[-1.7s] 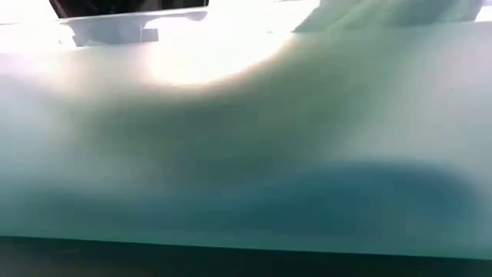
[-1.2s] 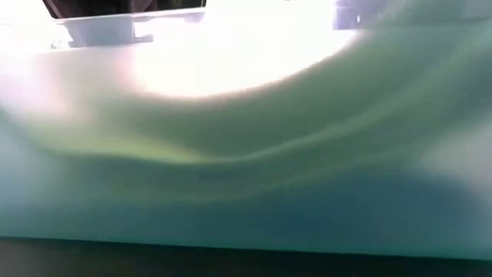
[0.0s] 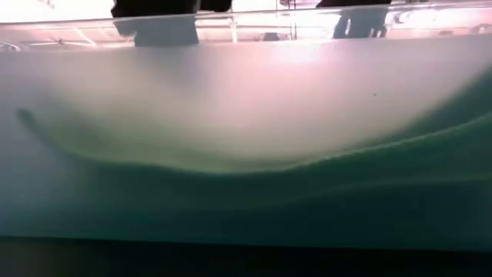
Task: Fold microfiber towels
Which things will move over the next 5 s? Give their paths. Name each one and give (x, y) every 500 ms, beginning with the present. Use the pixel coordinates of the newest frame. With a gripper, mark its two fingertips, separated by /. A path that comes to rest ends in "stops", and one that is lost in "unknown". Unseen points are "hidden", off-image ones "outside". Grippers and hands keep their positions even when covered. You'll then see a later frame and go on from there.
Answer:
left gripper: (158, 100)/(184, 100) (151, 119)/(181, 119) (145, 118)/(173, 118) (145, 120)/(169, 120) (146, 112)/(165, 112) (106, 77)/(115, 75) (88, 123)/(111, 123) (108, 136)/(131, 136) (111, 138)/(135, 138) (111, 145)/(135, 145) (117, 142)/(140, 142)
right gripper: (342, 73)/(365, 73) (338, 83)/(361, 83) (338, 87)/(361, 87) (338, 88)/(361, 88) (338, 88)/(361, 88) (327, 86)/(350, 86) (319, 91)/(342, 91) (303, 98)/(326, 98) stops

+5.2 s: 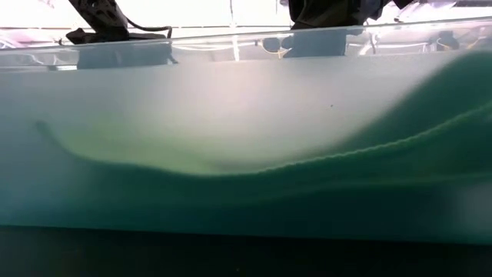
left gripper: (119, 140)/(142, 140) (119, 143)/(137, 143) (119, 145)/(133, 145) (121, 142)/(131, 142) (123, 134)/(132, 134) (133, 114)/(141, 113) (147, 85)/(155, 84) (154, 71)/(161, 70) (153, 76)/(160, 75) stops
right gripper: (300, 100)/(323, 100) (300, 100)/(323, 100) (300, 100)/(323, 100) (300, 100)/(323, 100) (300, 100)/(323, 100) (289, 97)/(312, 98) (272, 92)/(295, 94) (269, 102)/(292, 105) (268, 128)/(291, 128) (248, 136)/(271, 136) (245, 139)/(267, 139)

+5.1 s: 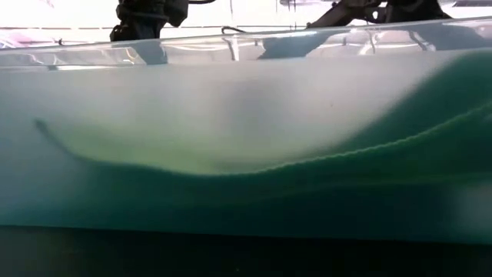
blue microfiber towel: (161, 112) (161, 112) (161, 112) (161, 112) (161, 112) (161, 112) (162, 108) (163, 103) (164, 98) (165, 94) (167, 91)
left gripper: (155, 75)/(162, 74) (155, 75)/(162, 74) (155, 75)/(162, 74) (155, 75)/(162, 74) (155, 75)/(162, 74) (155, 75)/(162, 74) (154, 70)/(161, 69) (152, 62)/(159, 60) (155, 49)/(161, 47) (158, 36)/(165, 33) (161, 27)/(168, 25)
right gripper: (244, 140)/(266, 140) (245, 140)/(266, 140) (248, 141)/(267, 141) (248, 142)/(262, 142) (248, 142)/(259, 142) (248, 141)/(256, 141) (224, 126)/(231, 127) (186, 101)/(191, 105) (176, 96)/(181, 101) stops

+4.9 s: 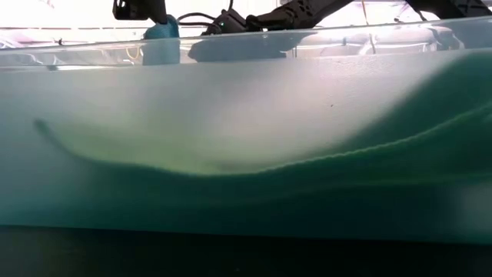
blue microfiber towel: (165, 91) (174, 94) (184, 97) (192, 100) (188, 102) (189, 103) (190, 104) (192, 104) (195, 104) stops
left gripper: (161, 25)/(168, 22) (161, 38)/(168, 36) (161, 49)/(168, 47) (160, 49)/(167, 48) (161, 49)/(168, 47) (169, 48)/(176, 46) (177, 47)/(184, 44) (182, 46)/(189, 44) stops
right gripper: (171, 96)/(175, 101) (193, 88)/(199, 92) (215, 80)/(221, 84) (233, 79)/(241, 83) (244, 92)/(262, 96) (255, 110)/(274, 112) (265, 128)/(286, 128) (262, 131)/(283, 132) (251, 125)/(270, 128) (231, 108)/(250, 114) (219, 115)/(237, 123)

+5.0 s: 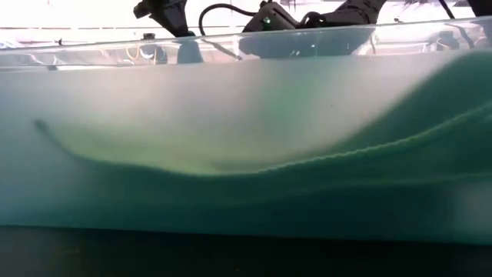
blue microfiber towel: (198, 104) (204, 105) (203, 105) (202, 105) (202, 104) (204, 103) (209, 102) (215, 101) (218, 100) (221, 101) (223, 102)
left gripper: (185, 46)/(192, 44) (185, 46)/(192, 44) (185, 46)/(192, 44) (186, 46)/(192, 44) (186, 45)/(193, 43) (189, 44)/(196, 41) (196, 39)/(203, 36) (204, 34)/(211, 31) stops
right gripper: (219, 115)/(237, 123) (211, 123)/(229, 131) (207, 126)/(223, 133) (204, 124)/(219, 132) (204, 122)/(219, 130) (205, 128)/(220, 135) (208, 129)/(222, 137) (210, 130)/(224, 138) (214, 133)/(226, 140) (222, 130)/(231, 136) (228, 127)/(235, 132)

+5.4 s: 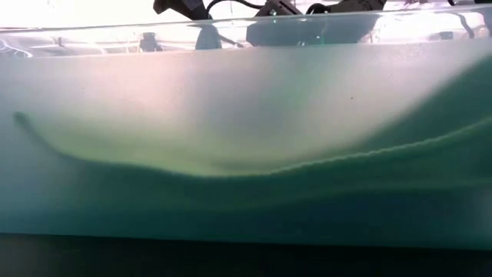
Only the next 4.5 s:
blue microfiber towel: (223, 102) (223, 102) (223, 102) (219, 102) (234, 106) (244, 104) (242, 91) (253, 92) (249, 108) (247, 124)
left gripper: (205, 32)/(212, 28) (205, 32)/(212, 28) (204, 32)/(211, 28) (196, 38)/(203, 35) (193, 41)/(200, 38) (198, 47)/(205, 44) (190, 43)/(197, 40) (197, 42)/(204, 39) (189, 52)/(203, 49) (175, 65)/(198, 61)
right gripper: (229, 127)/(235, 132) (229, 132)/(235, 137) (234, 138)/(241, 142) (261, 108)/(268, 110) (281, 68)/(287, 71) (291, 51)/(297, 54) (291, 32)/(296, 35) (302, 32)/(308, 36) (314, 45)/(329, 51) (322, 58)/(342, 63)

